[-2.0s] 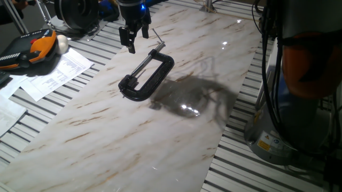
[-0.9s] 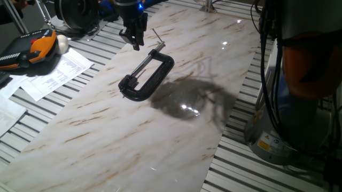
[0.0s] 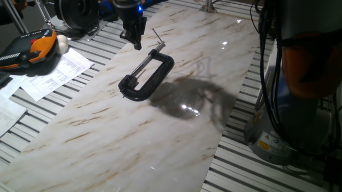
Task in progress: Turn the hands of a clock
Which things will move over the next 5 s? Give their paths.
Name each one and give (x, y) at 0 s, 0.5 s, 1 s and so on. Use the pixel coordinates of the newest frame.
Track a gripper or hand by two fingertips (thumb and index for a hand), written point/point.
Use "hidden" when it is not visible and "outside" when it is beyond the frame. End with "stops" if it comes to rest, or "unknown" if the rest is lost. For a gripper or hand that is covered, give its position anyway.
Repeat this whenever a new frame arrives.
human hand: outside (24, 5)/(27, 3) (25, 7)/(29, 5) (27, 10)/(32, 6) stops
gripper: (138, 49)/(138, 49) (138, 53)/(138, 53) (139, 56)/(139, 56) (141, 58)/(141, 58) (143, 61)/(143, 61) (144, 63)/(144, 63) (142, 60)/(142, 60) stops

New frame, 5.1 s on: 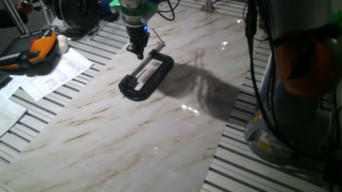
human hand: (27, 9)/(33, 6) (27, 9)/(33, 6) (28, 10)/(33, 8) (28, 11)/(34, 8) (29, 10)/(34, 7) (30, 11)/(35, 8) (32, 14)/(36, 10) stops
gripper: (140, 58)/(140, 58) (137, 59)/(137, 59) (134, 59)/(134, 59) (133, 59)/(133, 59) (129, 55)/(129, 55) (132, 58)/(132, 58) (134, 62)/(134, 62) (135, 65)/(135, 65) (136, 66)/(136, 66) stops

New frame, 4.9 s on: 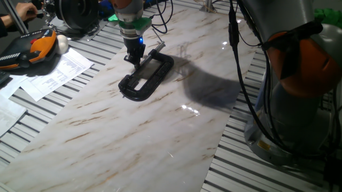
long black clock hand: (137, 71) (138, 72) (138, 73) (140, 74) (140, 75) (140, 75) (140, 75) (141, 76) (141, 78) stops
gripper: (137, 68)/(137, 68) (138, 68)/(138, 68) (139, 69)/(139, 69) (140, 71)/(140, 71) (140, 73)/(140, 73) (138, 71)/(138, 71) (139, 73)/(139, 73) (140, 75)/(140, 75) (140, 75)/(140, 75) stops

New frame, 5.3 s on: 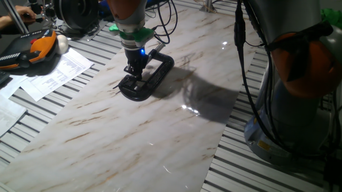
human hand: (35, 20)/(37, 16) (35, 20)/(37, 16) (34, 21)/(37, 16) (34, 20)/(37, 16) (34, 20)/(37, 16) (34, 20)/(37, 16) (34, 20)/(37, 16) (34, 19)/(36, 15) (29, 16)/(32, 11) (24, 8)/(28, 4) outside
gripper: (139, 78)/(139, 78) (139, 79)/(139, 79) (138, 80)/(138, 80) (138, 79)/(138, 79) (138, 78)/(138, 78) (138, 79)/(138, 79) (137, 79)/(137, 79) (137, 79)/(137, 79) (136, 73)/(136, 73) (135, 59)/(135, 59) (133, 47)/(133, 47)

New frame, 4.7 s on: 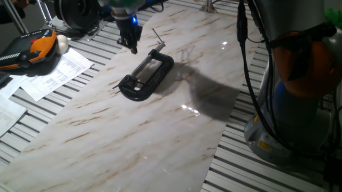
gripper: (134, 53)/(134, 53) (132, 45)/(132, 45) (131, 38)/(131, 38) (131, 38)/(131, 38) (131, 38)/(131, 38) (131, 38)/(131, 38) (131, 38)/(131, 38) (132, 40)/(132, 40) (133, 42)/(133, 42) stops

